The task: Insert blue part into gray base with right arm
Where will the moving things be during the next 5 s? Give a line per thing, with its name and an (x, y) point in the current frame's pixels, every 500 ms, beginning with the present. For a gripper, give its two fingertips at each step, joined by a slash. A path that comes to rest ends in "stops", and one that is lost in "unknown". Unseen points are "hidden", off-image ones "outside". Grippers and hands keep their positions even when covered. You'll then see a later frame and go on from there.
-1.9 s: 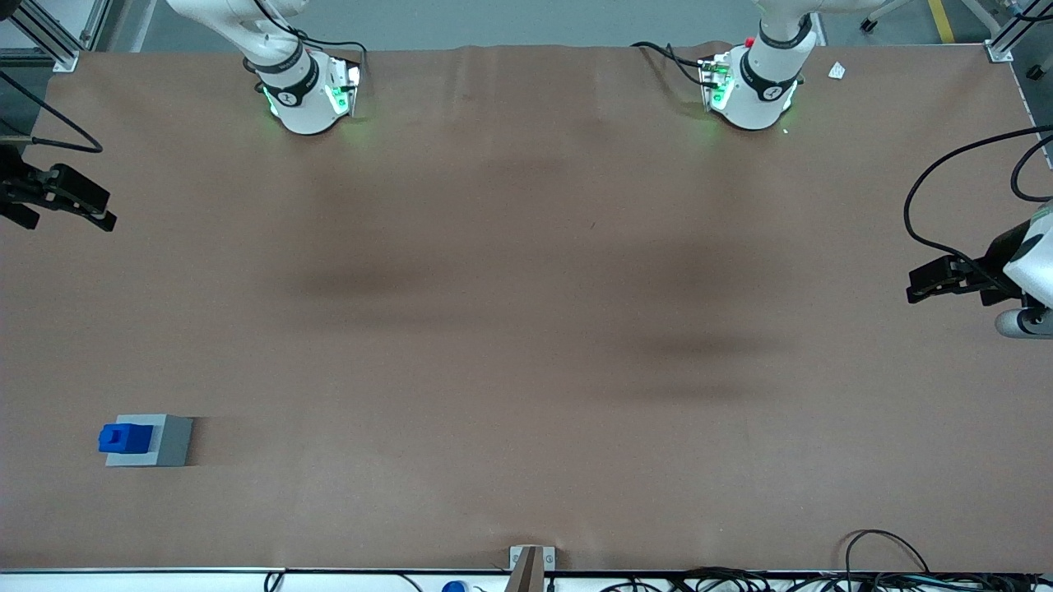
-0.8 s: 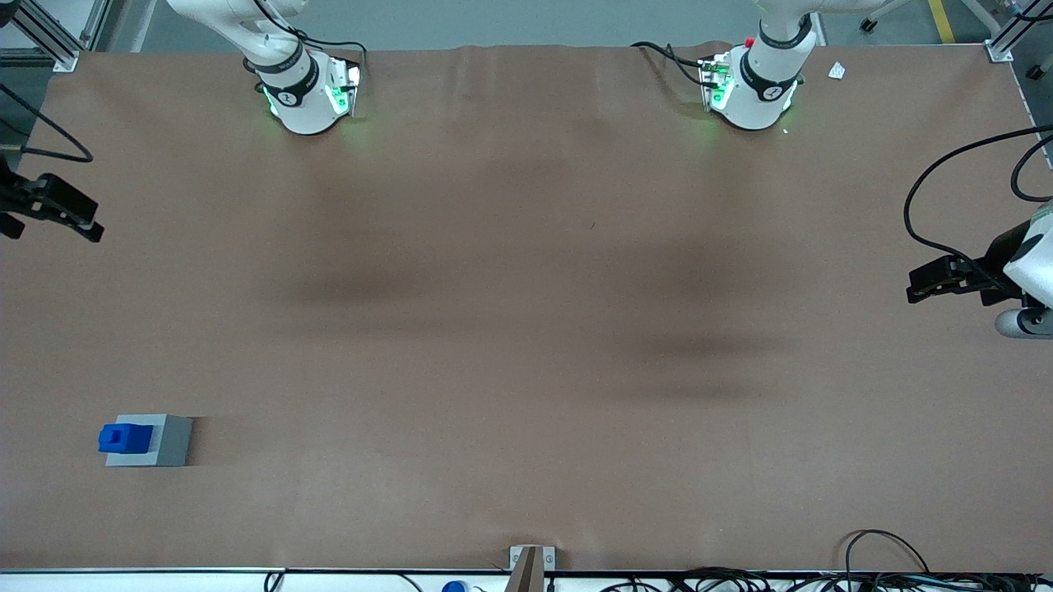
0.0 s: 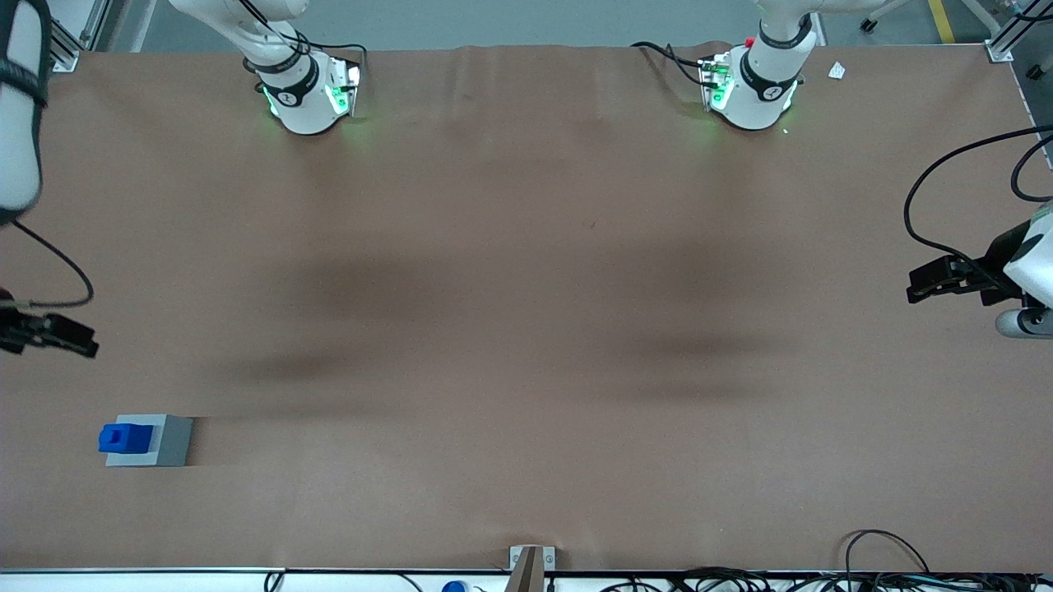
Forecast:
blue part: (125, 439) (125, 439) (125, 439) (125, 439) (125, 439) (125, 439) (124, 439) (123, 441) (125, 438) (133, 427) (175, 405)
gripper: (28, 348)/(94, 351) (59, 399)/(114, 401) (77, 422)/(130, 421) (80, 433)/(132, 432) (89, 439)/(140, 437) (99, 442)/(142, 442) (110, 443)/(137, 442) (110, 441)/(136, 444) (105, 444)/(131, 447) (82, 441)/(110, 442) (159, 408)/(188, 407)

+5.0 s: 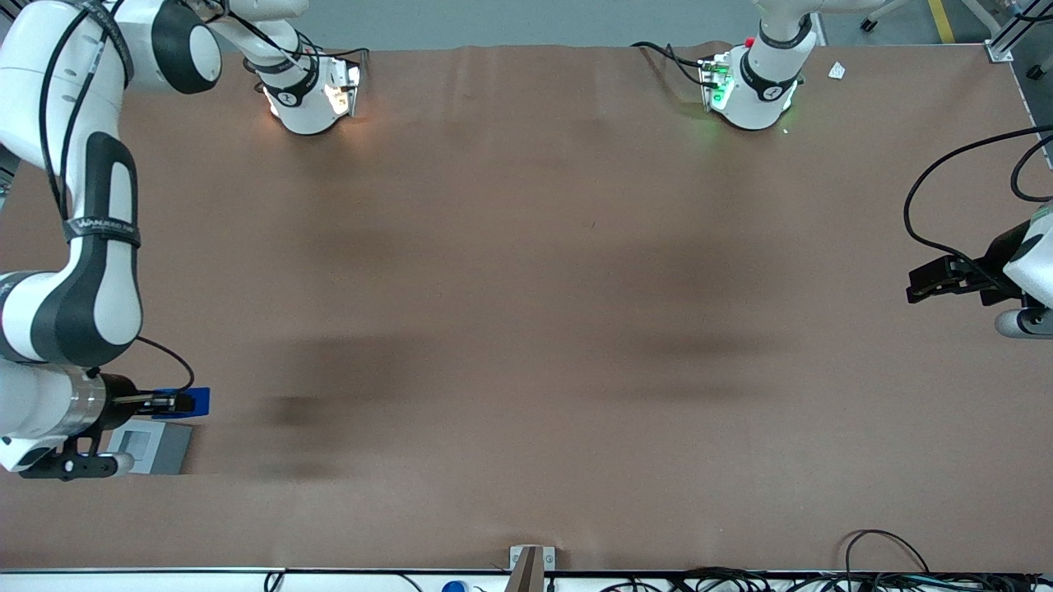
blue part: (183, 401) (210, 409) (228, 409) (236, 411) (240, 413) stops
gripper: (164, 406)/(192, 405) (192, 410)/(219, 410) (213, 410)/(238, 412) (222, 410)/(246, 412) (227, 411)/(250, 413) (228, 414)/(252, 417) (213, 414)/(256, 420) (150, 399)/(200, 406) (89, 321)/(148, 324) (45, 238)/(113, 240) (12, 218)/(83, 223)

